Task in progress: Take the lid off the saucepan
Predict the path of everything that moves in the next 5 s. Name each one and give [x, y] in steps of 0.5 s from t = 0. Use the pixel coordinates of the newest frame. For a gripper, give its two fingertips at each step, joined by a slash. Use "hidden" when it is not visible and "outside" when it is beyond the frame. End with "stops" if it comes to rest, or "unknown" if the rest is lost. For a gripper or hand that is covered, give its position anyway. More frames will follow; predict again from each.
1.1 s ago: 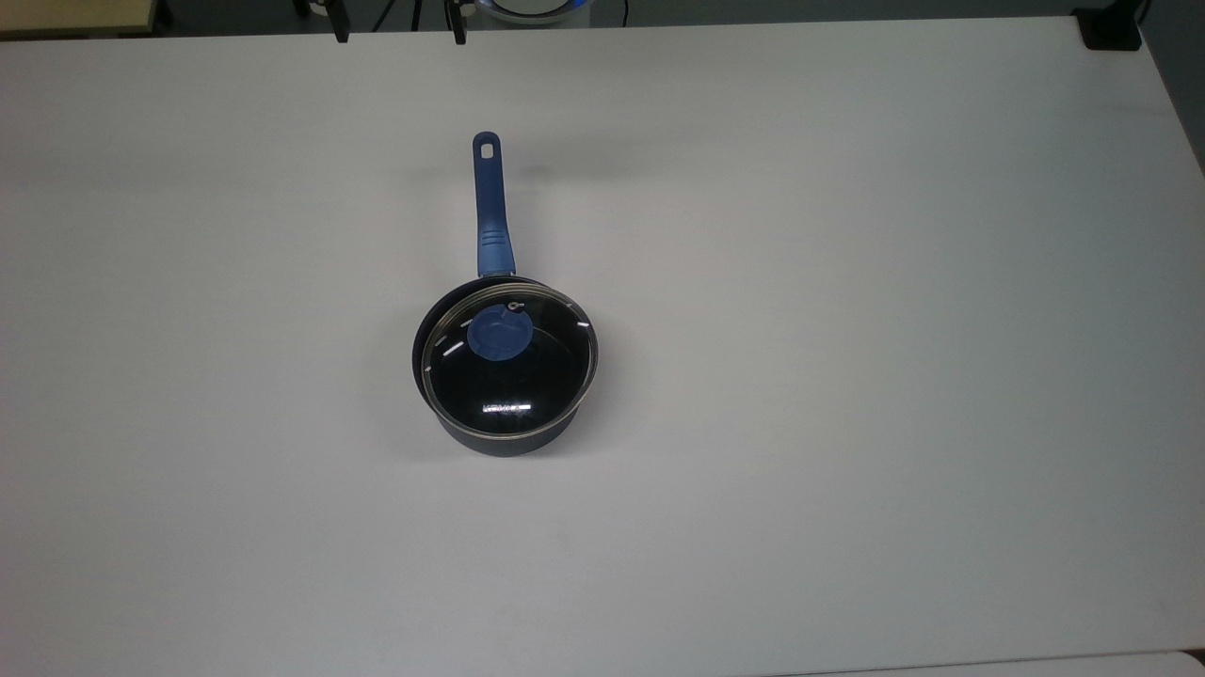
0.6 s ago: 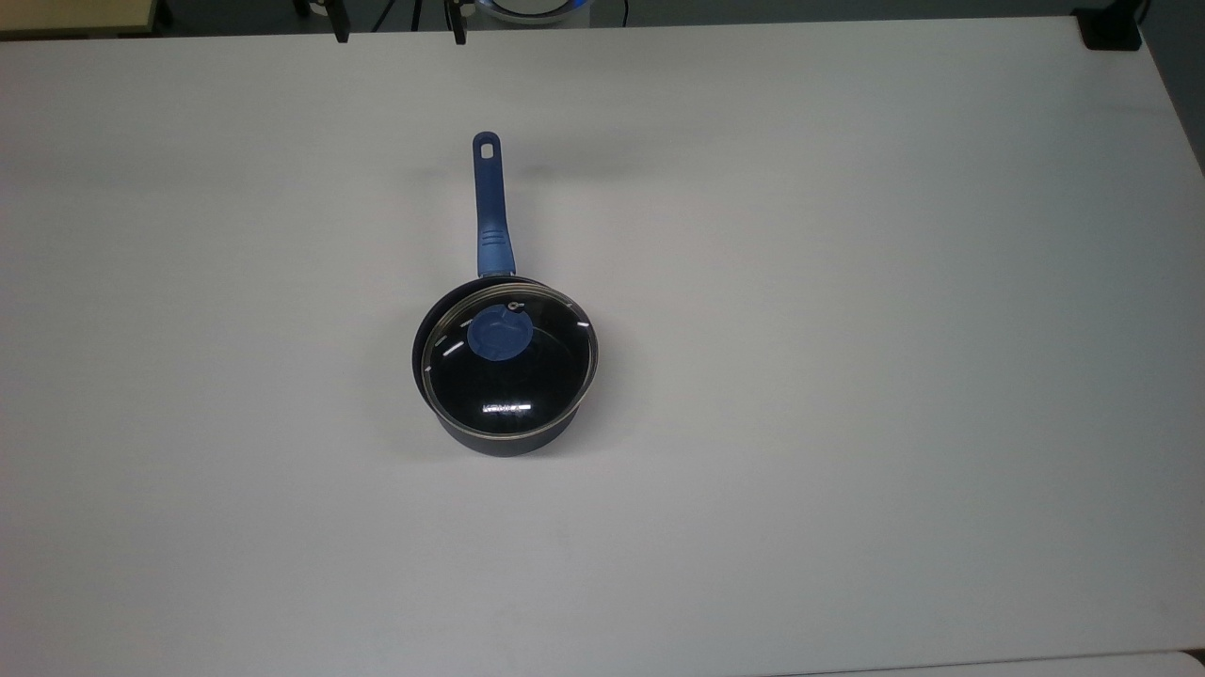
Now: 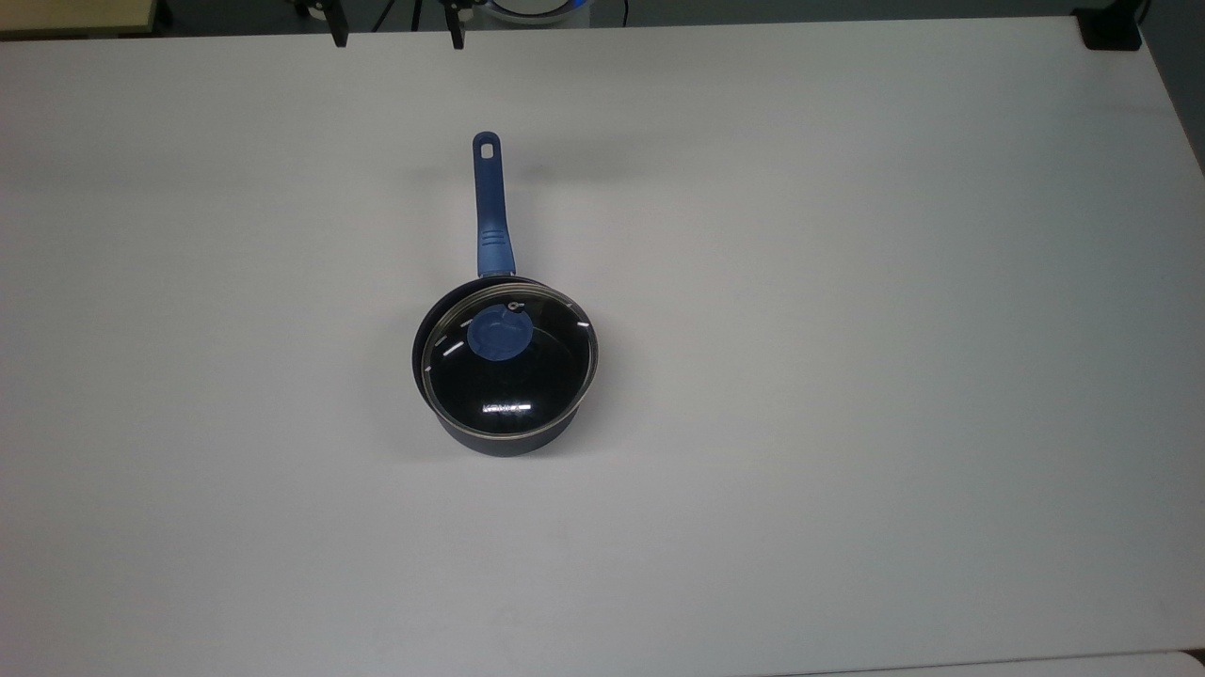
glass lid with blue knob: [508, 359] [508, 359] [508, 359] [512, 363] [525, 377] [514, 369] [508, 365] [507, 362] [504, 348] [516, 311] [575, 232]
gripper: [349, 44]/[454, 46] [376, 137]/[475, 148] [436, 261]/[519, 289] [483, 318]/[563, 348] [496, 334]/[544, 352] [507, 342]/[526, 349] [512, 344]/[521, 348] [511, 344]/[521, 348] [507, 325]/[517, 328] [510, 294]/[520, 297] [571, 205]/[582, 207]

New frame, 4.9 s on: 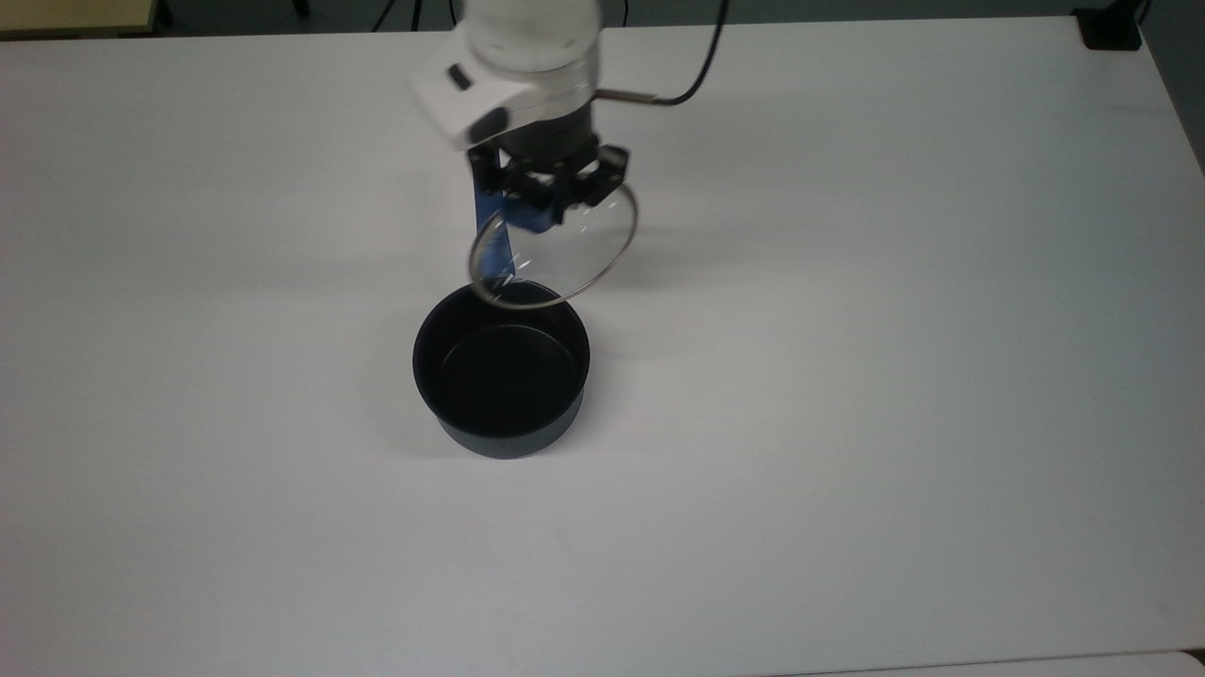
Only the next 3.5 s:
glass lid with blue knob: [552, 241] [635, 199] [635, 186] [588, 200] stops
gripper: [549, 216]/[560, 218] [657, 170]/[667, 170] [639, 152]/[648, 152] [599, 185]/[605, 185] [588, 187]/[609, 189] [629, 152]/[700, 167] [641, 64]/[728, 92] [479, 13]/[579, 40]

